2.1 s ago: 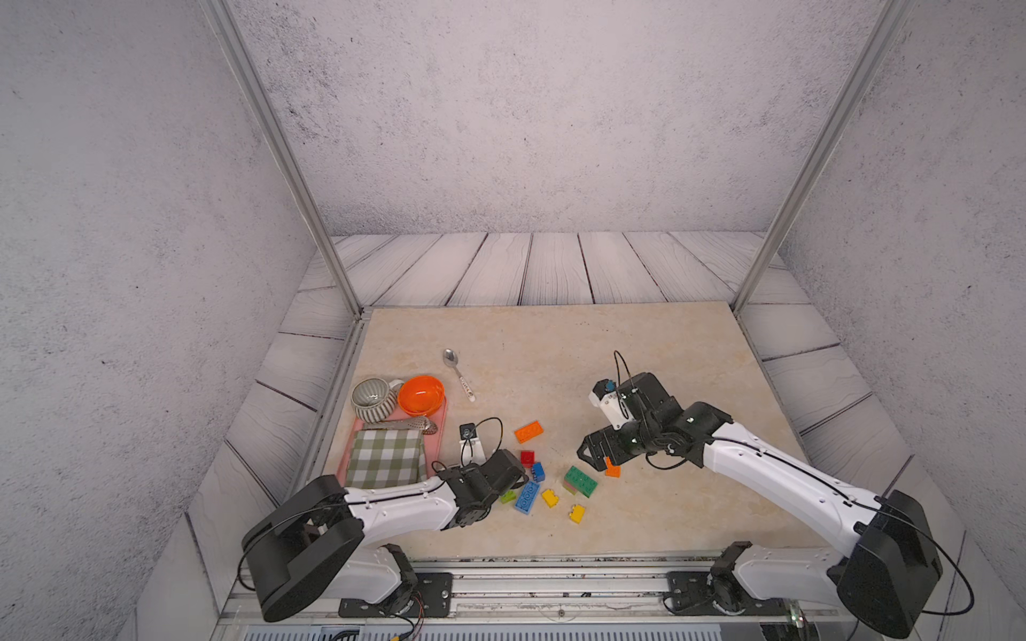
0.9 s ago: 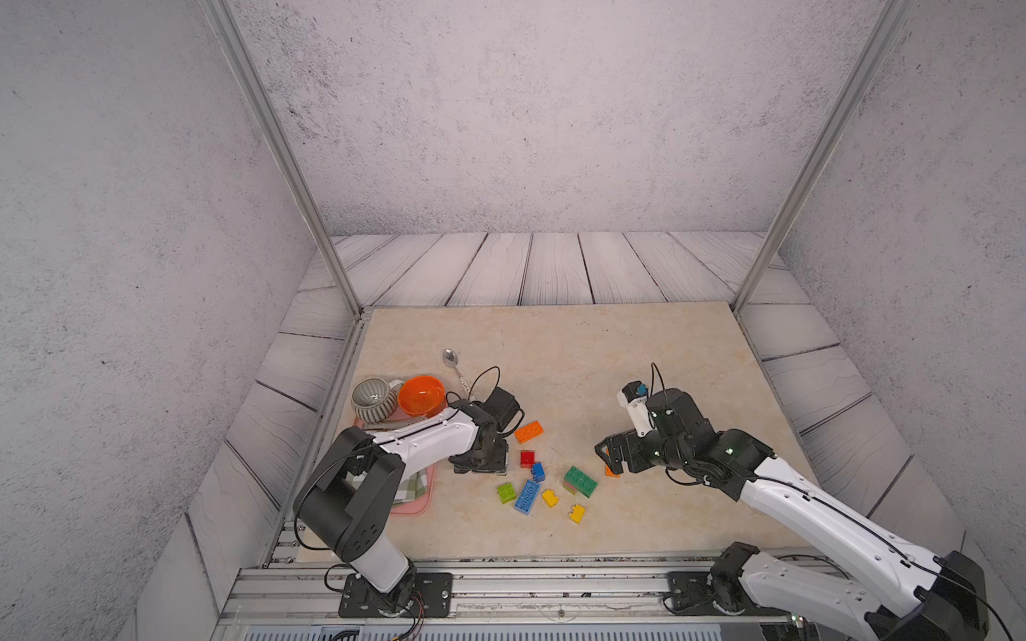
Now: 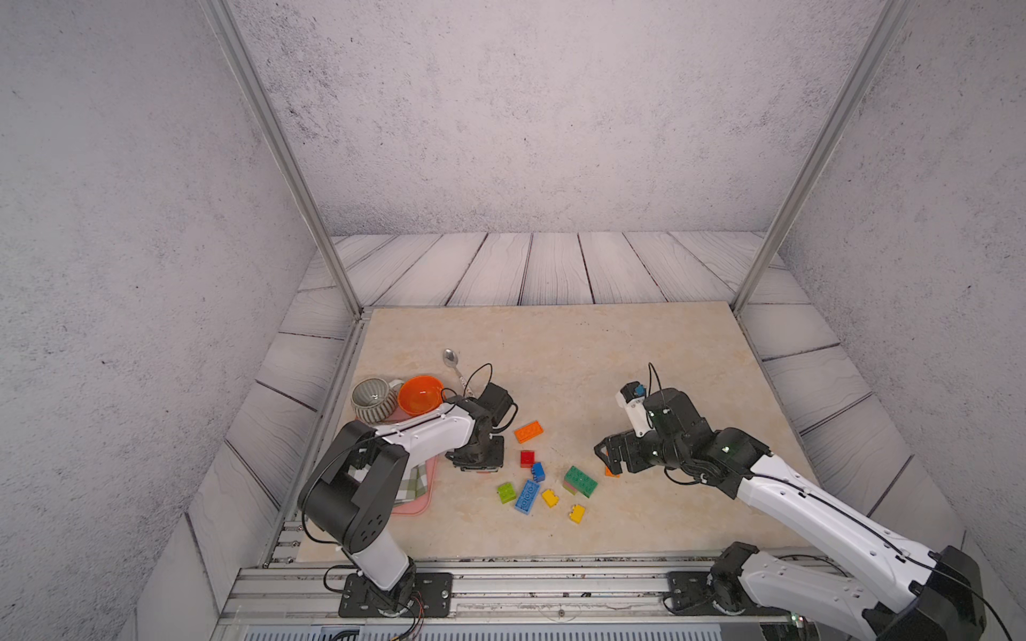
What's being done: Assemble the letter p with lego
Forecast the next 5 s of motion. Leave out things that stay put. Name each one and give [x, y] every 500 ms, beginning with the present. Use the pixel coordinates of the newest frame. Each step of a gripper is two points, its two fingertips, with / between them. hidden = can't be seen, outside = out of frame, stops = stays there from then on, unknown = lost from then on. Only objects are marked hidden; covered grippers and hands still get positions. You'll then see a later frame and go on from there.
pink lego brick: [483, 466] [523, 460] [566, 476] [572, 478] [572, 478] [572, 478] [572, 475] [571, 473] hidden hidden hidden
dark green lego brick: [580, 481] [580, 481] [580, 481] [580, 481] [580, 481] [580, 481] [580, 477] [578, 474] [572, 471] [565, 468] [556, 465]
robot's left gripper: [478, 467]/[491, 467] [511, 454]/[525, 457] [562, 467]/[576, 473] [568, 470]/[581, 477] [568, 471]/[581, 479] [567, 471]/[581, 478] [568, 472]/[581, 479] [564, 466]/[578, 471] [557, 464]/[579, 472] [549, 461]/[568, 466] [539, 459]/[560, 461]
robot's right gripper: [597, 448]/[634, 437] [606, 443]/[645, 434] [633, 433]/[674, 433] [634, 435]/[673, 437] [634, 435]/[673, 437] [634, 435]/[672, 437] [633, 434]/[671, 436] [627, 453]/[659, 455] stops

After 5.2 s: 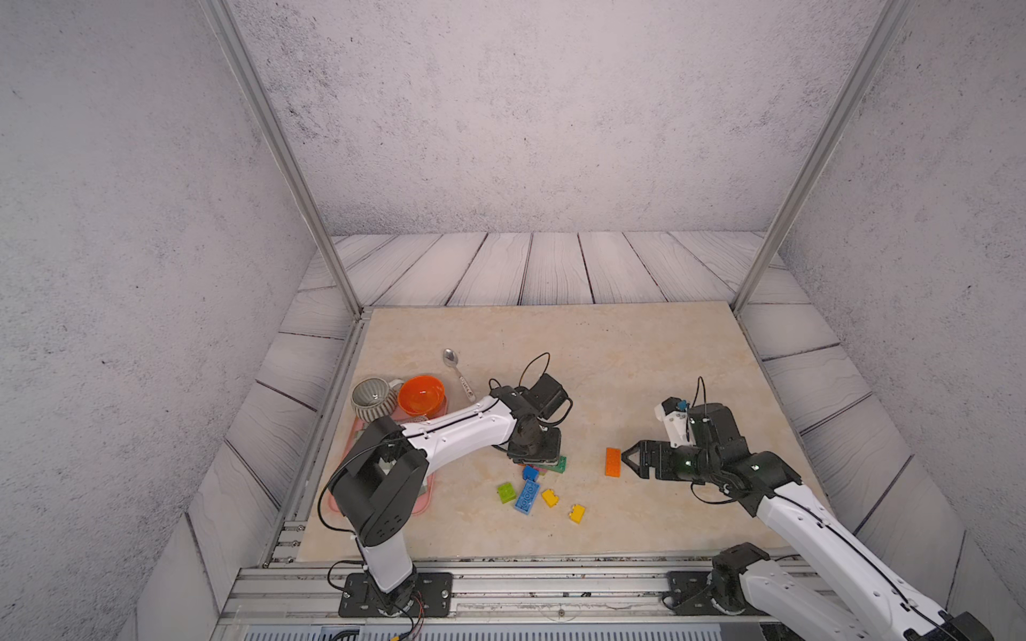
robot's left gripper: [536, 460]/[556, 461] [526, 460]/[545, 459] [522, 461]/[543, 458] [513, 448]/[545, 444] [498, 497]/[530, 501] [525, 506]/[542, 509] [552, 516]/[572, 522] [566, 521]/[589, 531] [584, 526]/[607, 535] [577, 503]/[602, 520] [577, 505]/[598, 524]
robot's right gripper: [624, 456]/[655, 459] [622, 458]/[653, 461] [620, 457]/[651, 460] [613, 465]/[643, 465] [596, 493]/[620, 487] [592, 487]/[608, 484] [593, 484]/[609, 481] [612, 474]/[630, 473] [619, 471]/[637, 471] [625, 469]/[643, 469] [628, 466]/[647, 468]

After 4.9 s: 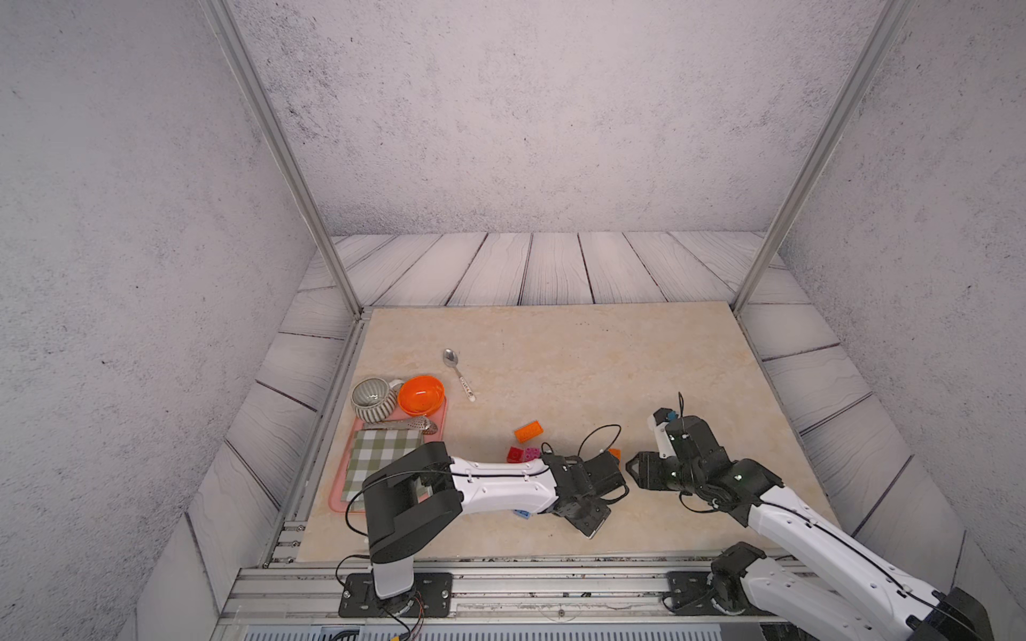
yellow lego brick: hidden hidden hidden [592, 479] [590, 456] [590, 454] [587, 454] [585, 450] [581, 448] hidden hidden
robot's left gripper: [577, 504]/[598, 523] [581, 509]/[595, 523] [588, 500]/[602, 507] [594, 482]/[606, 475] [589, 461]/[596, 448] [591, 460]/[598, 445] [590, 460]/[596, 446] [588, 459]/[594, 444] [586, 456]/[592, 441] [556, 455]/[570, 420] [504, 440]/[522, 429]
robot's right gripper: [627, 466]/[646, 467] [627, 468]/[646, 470] [619, 467]/[655, 469] [630, 456]/[665, 458] [626, 452]/[644, 451] [604, 457]/[620, 455] [591, 453]/[605, 452] [586, 450]/[597, 450] [586, 445]/[591, 446] [593, 447]/[598, 447] [586, 441]/[593, 441]

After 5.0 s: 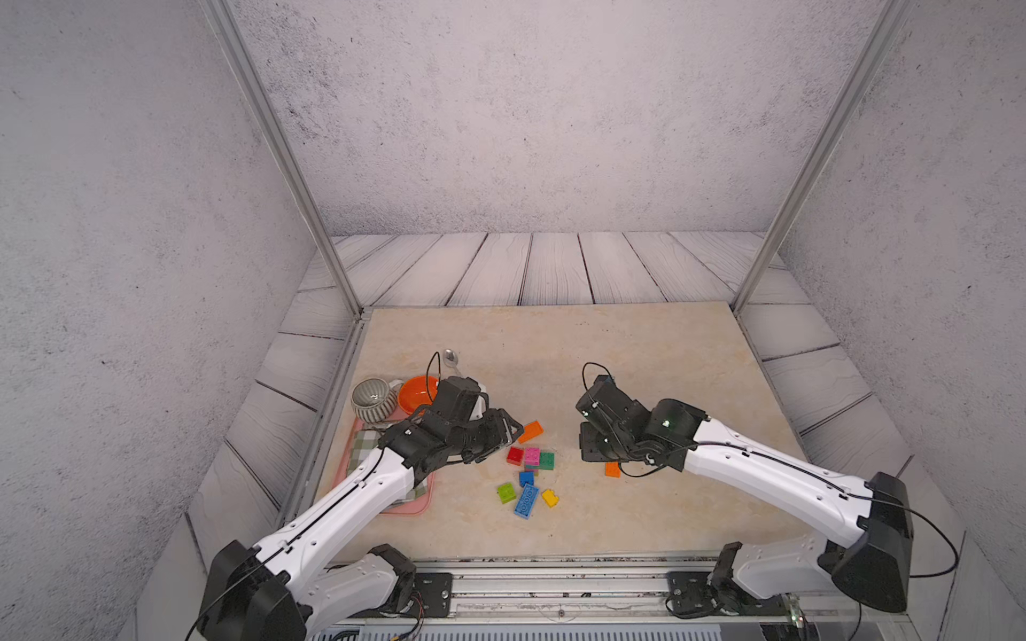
robot's left gripper: [504, 440]/[522, 429] [518, 454]/[530, 450] [518, 457]/[529, 454] [521, 453]/[531, 451] stops
robot's right gripper: [586, 441]/[593, 441] [564, 439]/[571, 439] [554, 446]/[561, 446] stops

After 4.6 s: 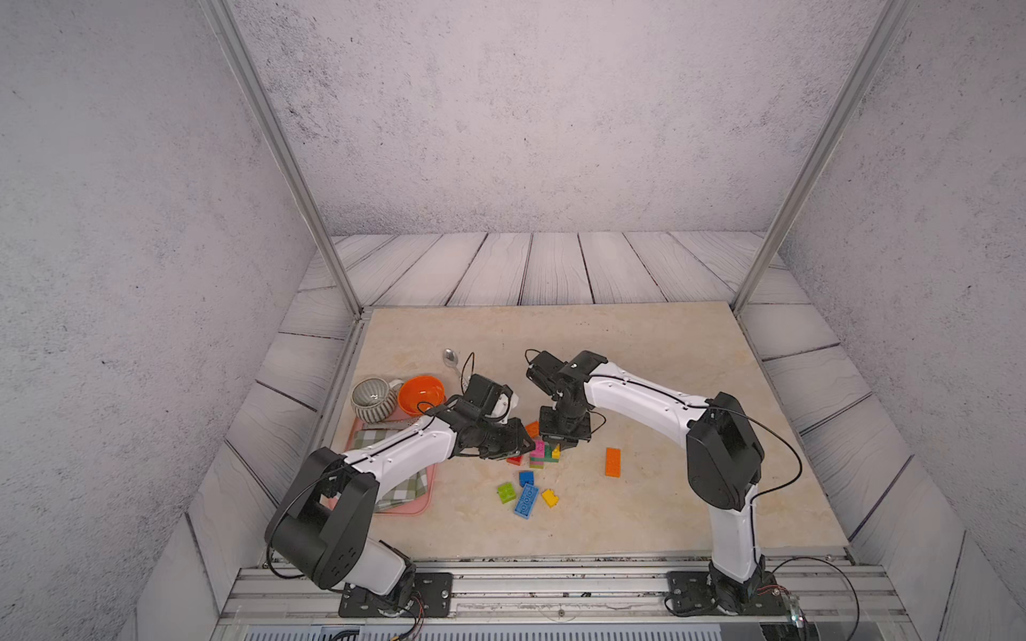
robot's right gripper: [554, 446]/[560, 447] [554, 447]/[560, 448] [553, 434]/[578, 436] [587, 448]/[624, 444] [603, 454]/[636, 453] [603, 456]/[625, 456] [603, 459]/[616, 458] [594, 461]/[612, 456] [598, 460]/[614, 455] [600, 459]/[611, 455] [598, 444]/[610, 440]

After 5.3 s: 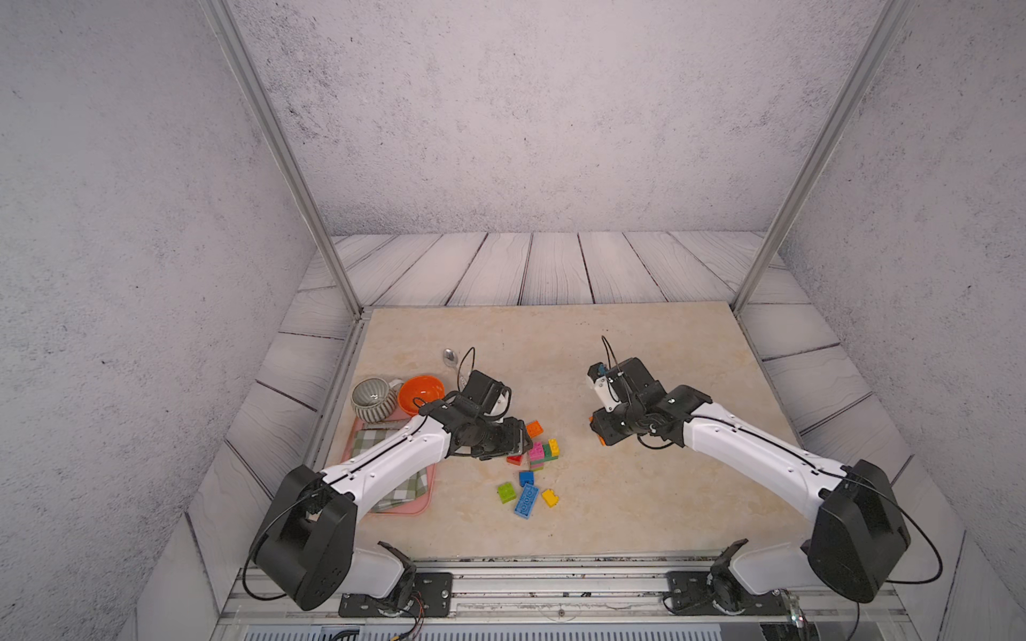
orange lego brick: [604, 433] [575, 417] [543, 439] [539, 440] [540, 444] [539, 443] [539, 442] [539, 442] [540, 443] hidden hidden
robot's left gripper: [510, 449]/[532, 446] [483, 446]/[506, 438] [457, 451]/[478, 438] stops
robot's right gripper: [593, 426]/[604, 421] [568, 420]/[573, 407] [547, 447]/[544, 434] [541, 449]/[536, 436] [539, 455]/[534, 443] stops

